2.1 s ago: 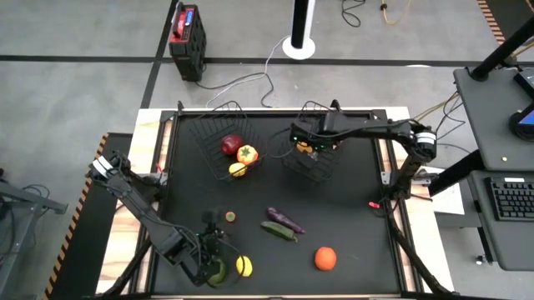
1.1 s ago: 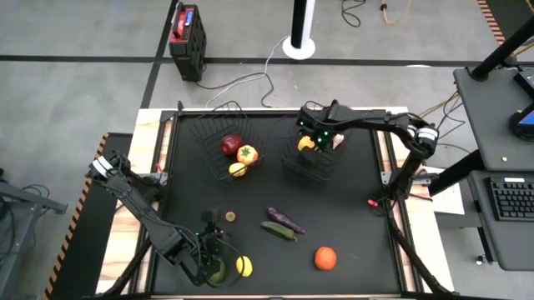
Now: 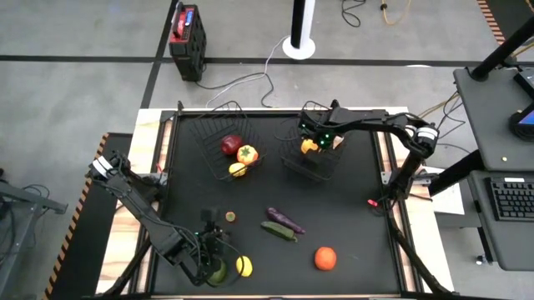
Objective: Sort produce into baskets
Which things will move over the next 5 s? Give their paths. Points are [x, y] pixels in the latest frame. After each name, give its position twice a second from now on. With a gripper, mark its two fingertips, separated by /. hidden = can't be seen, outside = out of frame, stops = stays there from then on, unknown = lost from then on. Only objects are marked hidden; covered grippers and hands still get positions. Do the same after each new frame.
left gripper: [209, 281]/[220, 257] [209, 281]/[220, 257] [209, 281]/[220, 257] [210, 283]/[223, 260] [211, 278]/[227, 254] [210, 264]/[229, 240] [209, 255]/[226, 234] [210, 258]/[226, 239] [210, 268]/[227, 249] [210, 277]/[229, 258] [212, 280]/[231, 262]
right gripper: [320, 152]/[308, 137] [321, 154]/[304, 138] [320, 157]/[304, 138] [314, 196]/[306, 170] [310, 221]/[308, 191] [309, 218]/[307, 189] [307, 211]/[307, 182] stops

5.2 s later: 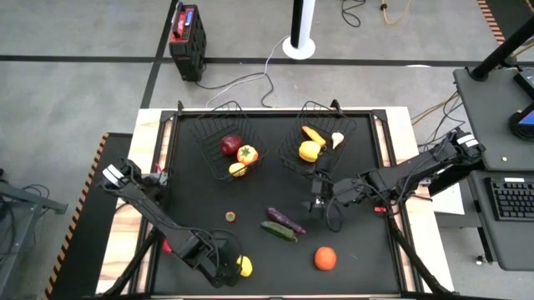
left gripper: [212, 282]/[232, 263] [211, 283]/[230, 266] [212, 281]/[229, 268] [213, 280]/[228, 268] [213, 279]/[228, 268] [227, 253]/[241, 241] [226, 193]/[233, 178] [224, 143]/[224, 127] [222, 137]/[212, 122] [225, 143]/[213, 122] [226, 164]/[227, 137]

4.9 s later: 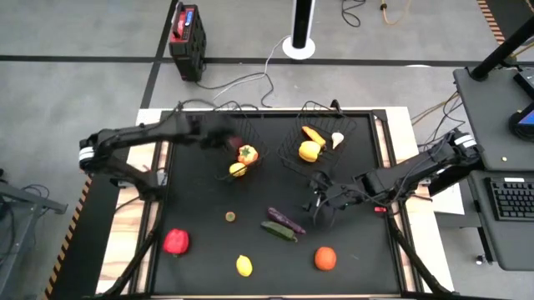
purple eggplant: [285, 221] [285, 221] [285, 221] [285, 221] [285, 221] [285, 221] hidden hidden [274, 187] hidden [324, 131]
left gripper: [226, 153]/[225, 127] [225, 205]/[231, 177] [225, 241]/[233, 212] stops
right gripper: [305, 212]/[304, 186] [292, 230]/[290, 205] [281, 231]/[285, 209] [280, 230]/[285, 211] [280, 229]/[286, 213] [281, 227]/[286, 214] [281, 225]/[286, 215] [277, 214]/[282, 204] [281, 175]/[285, 164] [305, 143]/[309, 134] [321, 136]/[327, 127]

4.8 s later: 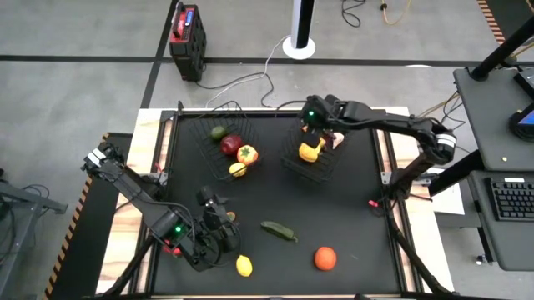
left gripper: [227, 242]/[236, 213] [227, 242]/[236, 213] [227, 242]/[236, 213] [227, 242]/[236, 213] [227, 242]/[236, 213] [226, 242]/[235, 215] [225, 239]/[234, 217] [226, 234]/[234, 214] [227, 230]/[234, 212] [228, 227]/[234, 212] [229, 225]/[234, 212]
right gripper: [319, 137]/[325, 128] [323, 135]/[330, 127] [323, 135]/[330, 127] [322, 136]/[330, 126] [319, 138]/[333, 124] [318, 137]/[332, 123] [319, 152]/[326, 133] [317, 173]/[320, 153] [315, 183]/[317, 163] stops

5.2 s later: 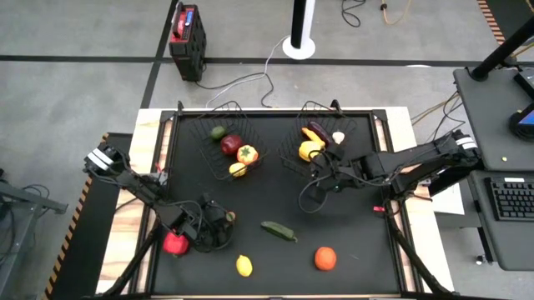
small red strawberry: [230, 217] [231, 217] [232, 217] [235, 220] [238, 223] [241, 225] [243, 226] [244, 225] [239, 207] [228, 168] [220, 152]
left gripper: [229, 225]/[234, 212] [229, 225]/[234, 213] [231, 223]/[234, 213] [234, 226]/[238, 216] [236, 229]/[241, 218] [239, 230]/[243, 220] [241, 230]/[245, 220] [242, 230]/[246, 220] [238, 212]/[241, 202] [229, 173]/[230, 163] [222, 157]/[222, 147]

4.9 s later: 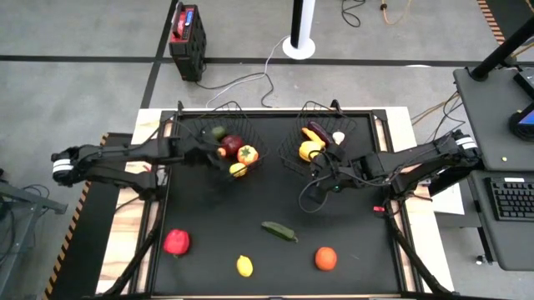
small red strawberry: [220, 152] [220, 152] hidden [222, 166] stops
left gripper: [222, 157]/[222, 147] [222, 157]/[222, 147] [223, 162]/[223, 145] [225, 174]/[227, 154] [219, 208]/[226, 187] [231, 229]/[239, 209] [234, 235]/[243, 215] stops
right gripper: [315, 185]/[316, 165] [315, 185]/[316, 165] [315, 185]/[316, 165] [315, 187]/[316, 166] [319, 201]/[315, 178] [327, 233]/[316, 209] [333, 262]/[317, 240] [334, 270]/[316, 249] stops

